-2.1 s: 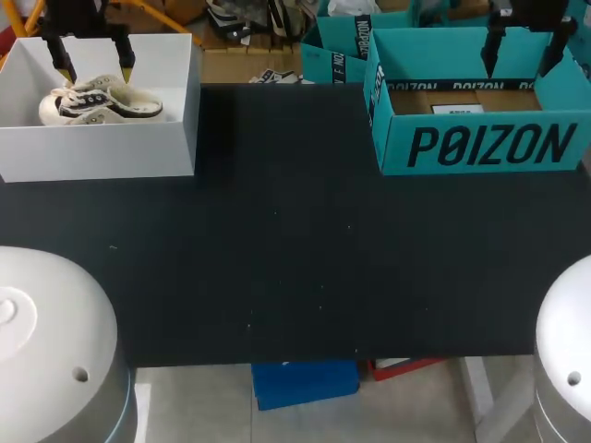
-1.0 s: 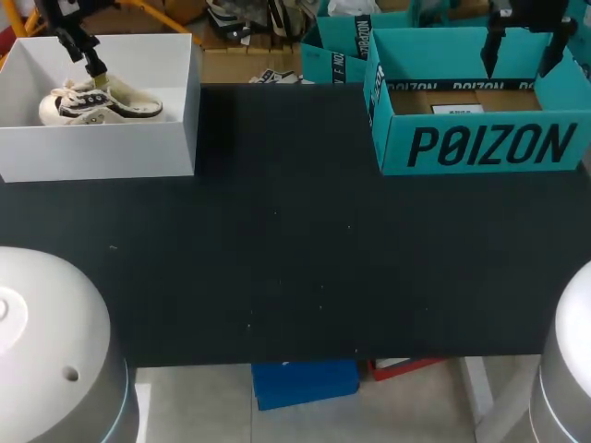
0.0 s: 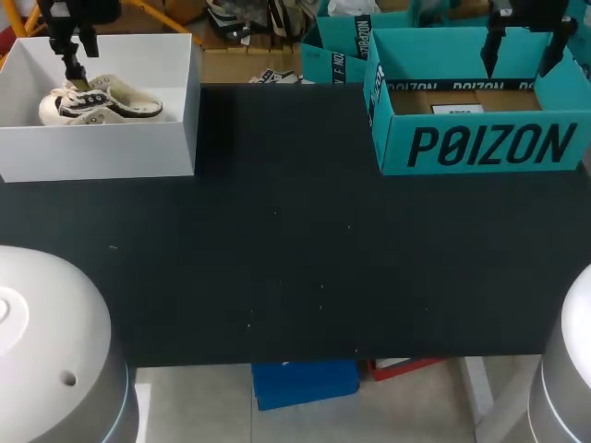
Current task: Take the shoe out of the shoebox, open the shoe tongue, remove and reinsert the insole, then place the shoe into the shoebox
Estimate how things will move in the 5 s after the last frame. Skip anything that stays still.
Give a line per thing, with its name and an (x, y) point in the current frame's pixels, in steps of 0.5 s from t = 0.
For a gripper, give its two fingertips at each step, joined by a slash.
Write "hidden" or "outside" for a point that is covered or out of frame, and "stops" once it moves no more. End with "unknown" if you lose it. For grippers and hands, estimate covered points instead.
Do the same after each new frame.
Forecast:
black and white canvas sneaker: (100, 132) (100, 132) (100, 132) (100, 132) (100, 132) (100, 132) (101, 124) (103, 102) (105, 70) (151, 106) (209, 160)
robot's left gripper: (93, 57)/(85, 86) (84, 75)/(79, 97) (84, 93)/(81, 106) (95, 101)/(93, 113) (102, 118)/(100, 129) (108, 133)/(106, 142) (113, 134)/(112, 135) (110, 103)/(109, 104) (113, 63)/(113, 64) (159, 65)/(158, 66) (223, 148)/(223, 150)

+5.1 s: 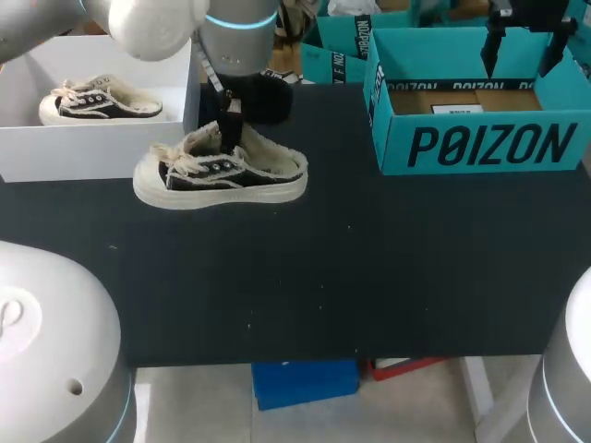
black and white canvas sneaker: (221, 171) (244, 197) (252, 216) (258, 223) stops
robot's left gripper: (232, 157)/(232, 159) (254, 183)/(253, 185) (260, 203)/(260, 205) (271, 195)/(267, 209) (262, 149)/(254, 183) (216, 137)/(206, 171) (175, 146)/(161, 182) (170, 149)/(157, 186) stops
robot's right gripper: (490, 76)/(537, 75) (490, 76)/(537, 75) (490, 76)/(537, 75) (490, 76)/(537, 75) (490, 76)/(537, 75) (490, 76)/(537, 75) (490, 76)/(537, 75) (490, 76)/(537, 75) (474, 91)/(520, 77) (433, 156)/(467, 126) (444, 165)/(456, 130)

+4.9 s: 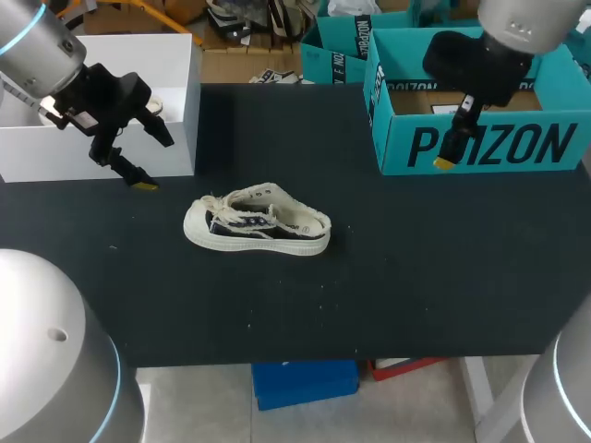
robot's right gripper: (441, 166)/(456, 131) (434, 169)/(442, 133) (403, 183)/(409, 144) (376, 198)/(378, 157) (371, 198)/(373, 156) (342, 215)/(343, 175) (316, 232)/(319, 193) (302, 244)/(304, 207) (298, 250)/(302, 214) (298, 248)/(302, 212) (302, 250)/(308, 214)

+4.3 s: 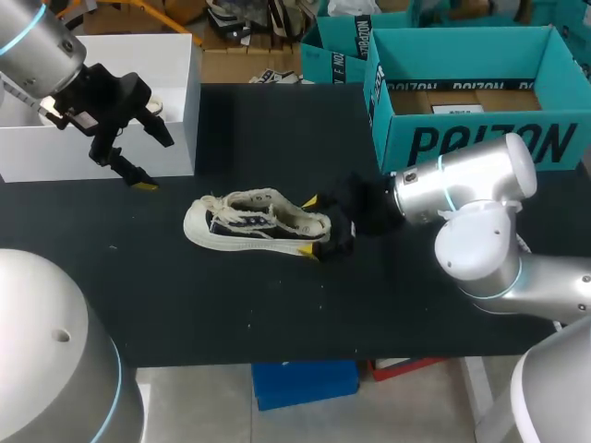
robot's left gripper: (170, 149)/(156, 186) (170, 149)/(156, 186) (170, 149)/(156, 186) (170, 149)/(156, 186) (170, 149)/(156, 186) (178, 155)/(175, 192) (184, 164)/(202, 197) (180, 163)/(202, 195) (188, 171)/(227, 193) (188, 172)/(234, 184) (215, 188)/(263, 198)

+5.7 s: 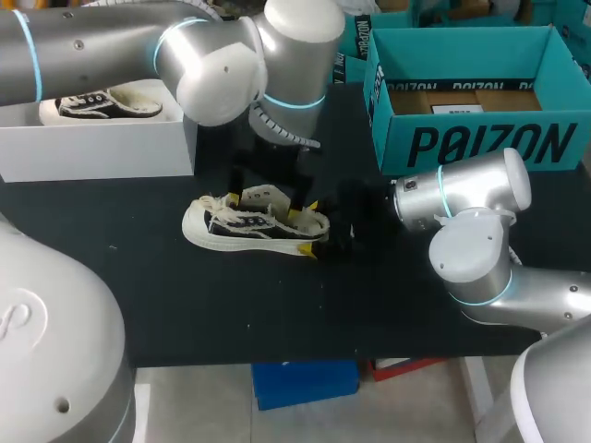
robot's left gripper: (241, 202)/(286, 214) (247, 207)/(285, 220) (260, 208)/(268, 211) (256, 200)/(257, 200) (246, 186)/(247, 186) (219, 182)/(220, 182) (202, 188)/(203, 188) (189, 191)/(211, 191) (194, 168)/(238, 179) (224, 173)/(254, 200) (245, 177)/(248, 186)

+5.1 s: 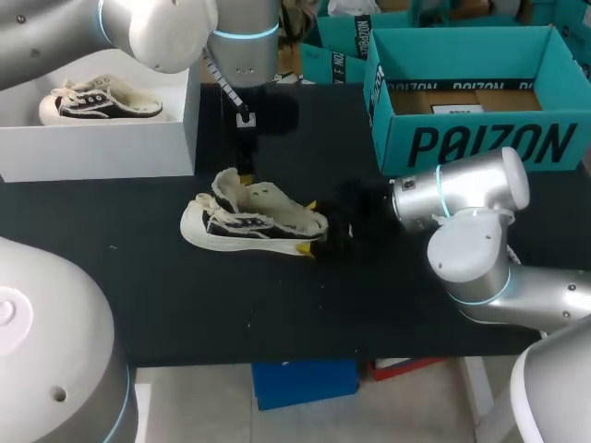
robot's left gripper: (247, 179)/(247, 184) (249, 181)/(249, 181) (255, 182)/(255, 182) (254, 187)/(254, 187) (256, 192)/(256, 192) (264, 206)/(264, 206) (263, 225)/(263, 225) (260, 237)/(260, 237) (261, 243)/(261, 243) (264, 239)/(261, 245) (262, 242)/(261, 250)

